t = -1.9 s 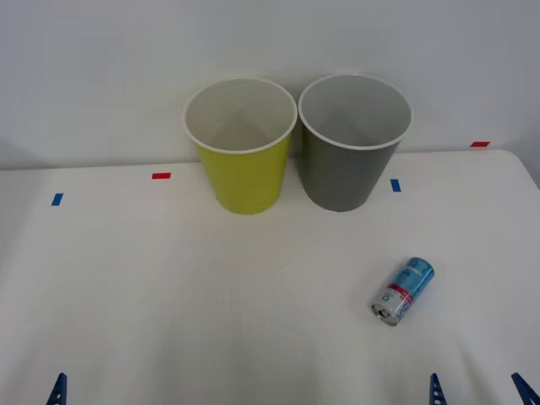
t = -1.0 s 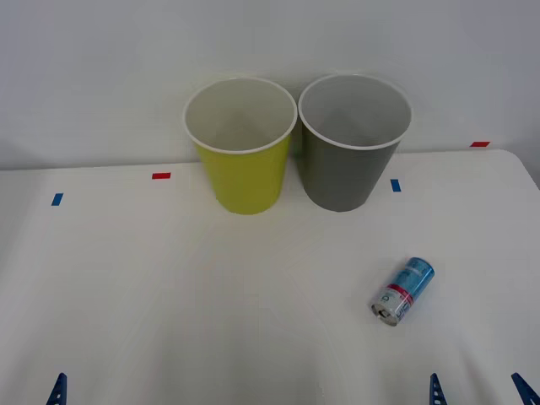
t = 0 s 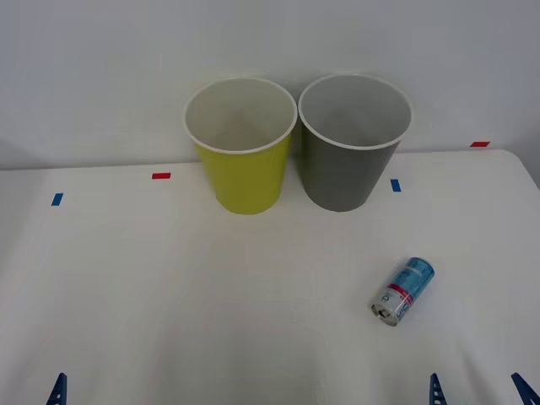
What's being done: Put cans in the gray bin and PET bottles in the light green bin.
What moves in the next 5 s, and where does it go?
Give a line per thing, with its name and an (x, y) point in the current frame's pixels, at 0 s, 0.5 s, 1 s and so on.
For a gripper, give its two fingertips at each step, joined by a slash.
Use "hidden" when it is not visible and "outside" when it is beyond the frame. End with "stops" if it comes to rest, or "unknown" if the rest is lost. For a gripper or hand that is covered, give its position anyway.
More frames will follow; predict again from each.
robot's right gripper: (438, 380)/(512, 378) (438, 380)/(512, 378) (437, 372)/(510, 372) (440, 346)/(510, 349) (445, 318)/(512, 325) (436, 298)/(501, 303) (439, 293)/(502, 309) (435, 281)/(493, 308) (425, 264)/(476, 298) (414, 261)/(461, 296) (403, 260)/(449, 293)

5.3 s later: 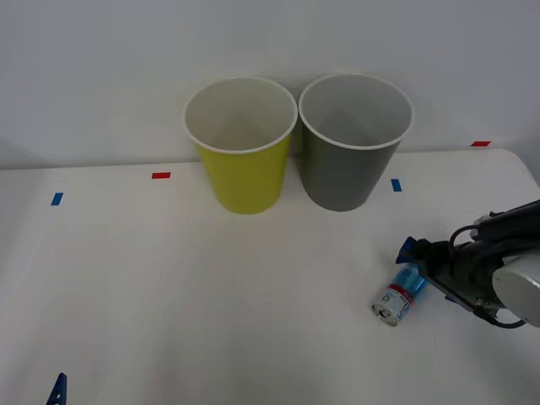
blue and white drink can: (403, 291) (403, 291) (403, 291) (404, 291) (407, 295) (406, 291) (424, 283) (441, 278) (443, 245) (441, 217) (434, 163)
robot's right gripper: (399, 262)/(445, 295) (390, 265)/(435, 297) (384, 268)/(428, 300) (390, 272)/(425, 297) (406, 280)/(408, 281) (406, 273)/(408, 274) (423, 264)/(425, 265) (435, 256)/(437, 256) (427, 215)/(428, 215) (425, 199)/(426, 198) (418, 141)/(420, 140)

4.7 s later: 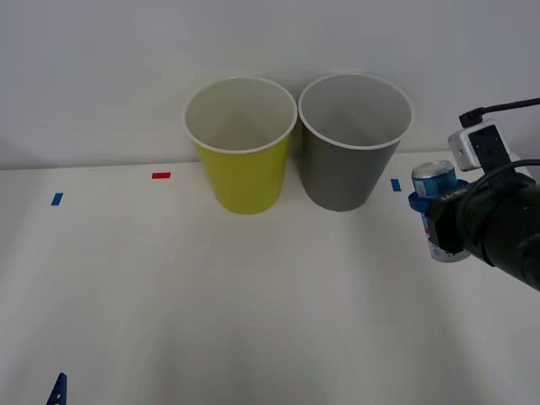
blue and white drink can: (441, 210) (431, 140) (424, 70) (400, 48) (376, 55) (372, 50) (366, 57) (357, 78) hidden hidden hidden
robot's right gripper: (423, 182)/(425, 181) (414, 116)/(416, 115) (408, 38)/(410, 38) (386, 23)/(388, 22) (363, 32)/(365, 32) (360, 23)/(362, 23) (360, 26)/(362, 25) (342, 31)/(372, 23) (332, 28)/(390, 10) (331, 38)/(390, 19) (342, 83)/(404, 70)

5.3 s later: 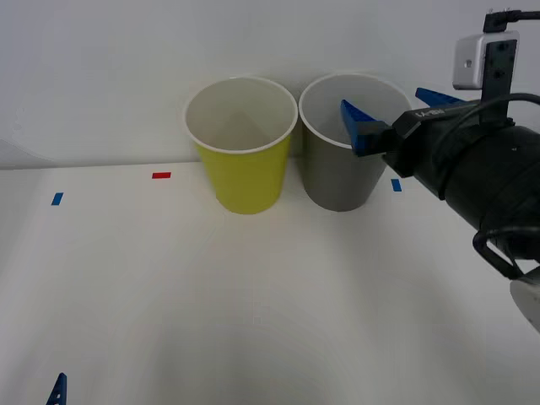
robot's right gripper: (346, 108)/(415, 97) (374, 178)/(437, 171) (397, 205)/(460, 197) (421, 221)/(490, 212) (434, 239)/(505, 232) (445, 242)/(515, 239) (450, 289)/(525, 285) (453, 351)/(531, 347) (450, 369)/(528, 366) stops

